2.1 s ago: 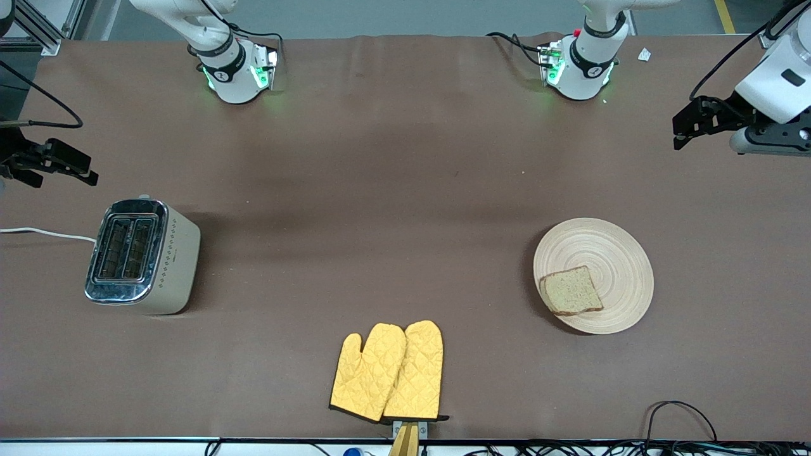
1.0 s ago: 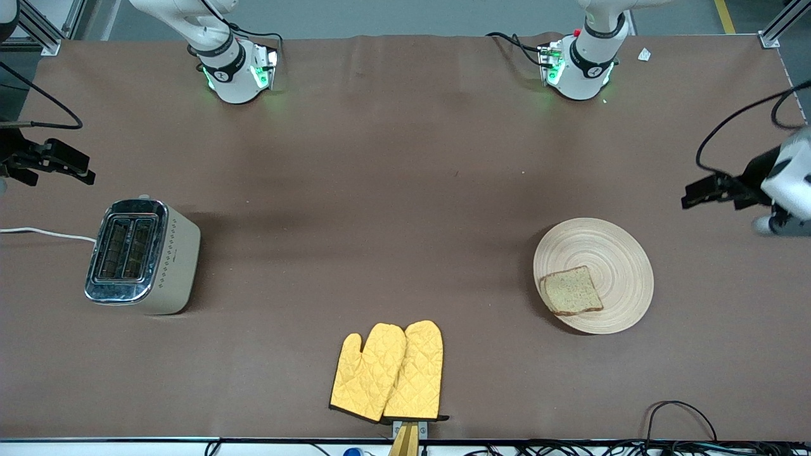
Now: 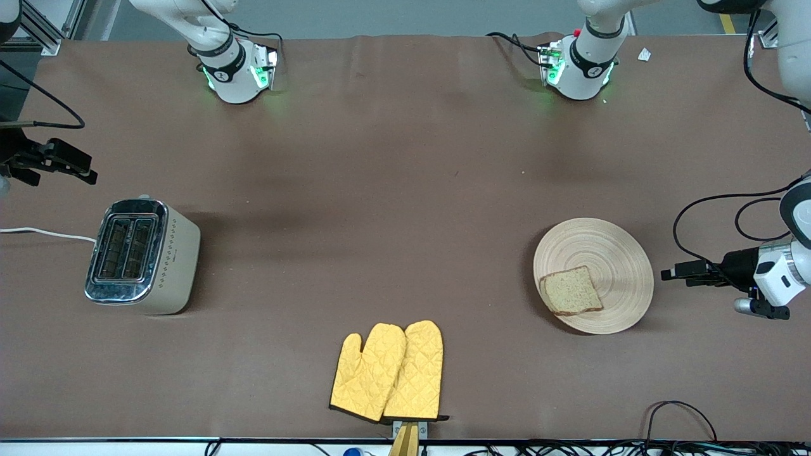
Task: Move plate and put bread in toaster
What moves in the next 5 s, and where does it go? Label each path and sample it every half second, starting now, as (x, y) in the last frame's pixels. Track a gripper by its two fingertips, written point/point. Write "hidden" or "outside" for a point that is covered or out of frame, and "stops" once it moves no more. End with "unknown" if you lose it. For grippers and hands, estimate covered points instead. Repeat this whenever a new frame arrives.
round wooden plate: (593, 276) (593, 276) (593, 276) (593, 276) (593, 276) (589, 275) (576, 271) (546, 268) (494, 261) (421, 249) (393, 241)
slice of bread: (570, 290) (570, 290) (570, 290) (570, 290) (570, 290) (564, 289) (550, 284) (518, 279) (464, 272) (392, 260) (366, 253)
robot's left gripper: (663, 277)/(685, 283) (653, 279)/(667, 285) (649, 280)/(657, 286) (641, 279)/(646, 284) (637, 278)/(640, 280) (638, 277)/(638, 278) (629, 278)/(630, 279) (600, 280)/(600, 281) (540, 275)/(540, 276) (465, 257)/(467, 258) (435, 246)/(437, 247)
robot's right gripper: (40, 181)/(93, 179) (40, 181)/(93, 179) (40, 181)/(93, 179) (41, 179)/(94, 178) (42, 179)/(94, 178) (43, 178)/(95, 176) (43, 181)/(96, 180) (40, 183)/(93, 181) (39, 183)/(92, 181) (43, 183)/(95, 181) (123, 213)/(166, 210)

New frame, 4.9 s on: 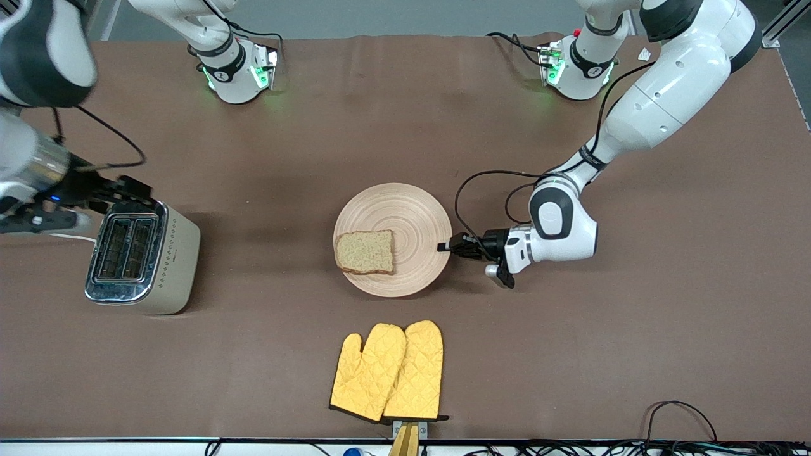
slice of bread: (366, 252) (368, 261) (369, 261) (369, 261) (369, 261) (370, 261) (371, 262) (336, 259) (253, 252) (185, 252) (121, 254)
robot's left gripper: (437, 247)/(438, 248) (436, 253)/(438, 255) (447, 263)/(456, 269) (540, 307)/(548, 312) (612, 322)/(624, 327) (652, 315)/(666, 315) (667, 290)/(683, 287) (665, 260)/(697, 261) (679, 215)/(728, 215) (711, 180)/(766, 178) (702, 166)/(756, 165)
robot's right gripper: (107, 209)/(151, 205) (220, 229)/(259, 228) (288, 245)/(322, 247) (323, 253)/(349, 255) (334, 261)/(354, 262) (336, 263)/(349, 264) (344, 263)/(345, 263) (328, 255)/(329, 255) (230, 238)/(232, 239) (79, 233)/(81, 234) (48, 231)/(50, 231)

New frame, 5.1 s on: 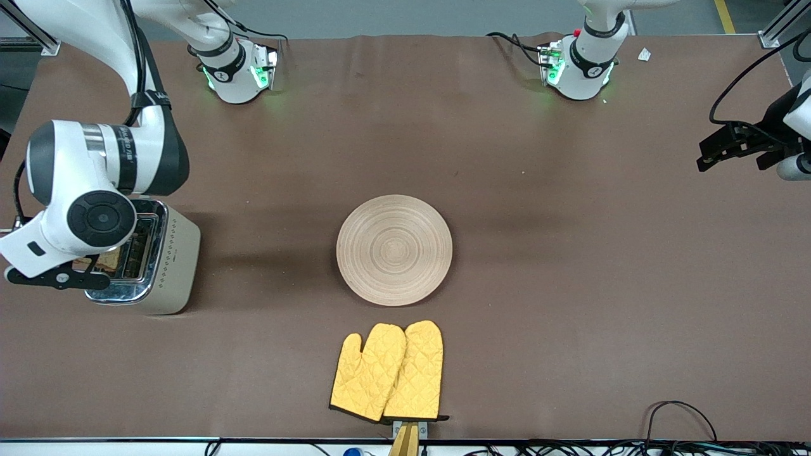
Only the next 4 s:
slice of bread: (104, 255) hidden hidden hidden hidden hidden (129, 253) stops
robot's left gripper: (702, 166)/(756, 165) (703, 166)/(758, 165) (701, 166)/(755, 165) (684, 164)/(738, 165) (682, 164)/(736, 166) (685, 164)/(739, 166) (687, 162)/(741, 163) (689, 161)/(744, 161) (683, 158)/(738, 159)
robot's right gripper: (55, 233)/(57, 233) (83, 242)/(84, 242) (84, 243)/(86, 244) (102, 248)/(103, 248) (107, 252)/(122, 253) (97, 245)/(148, 257) (37, 207)/(92, 219) (7, 180)/(59, 189) (6, 191)/(59, 200)

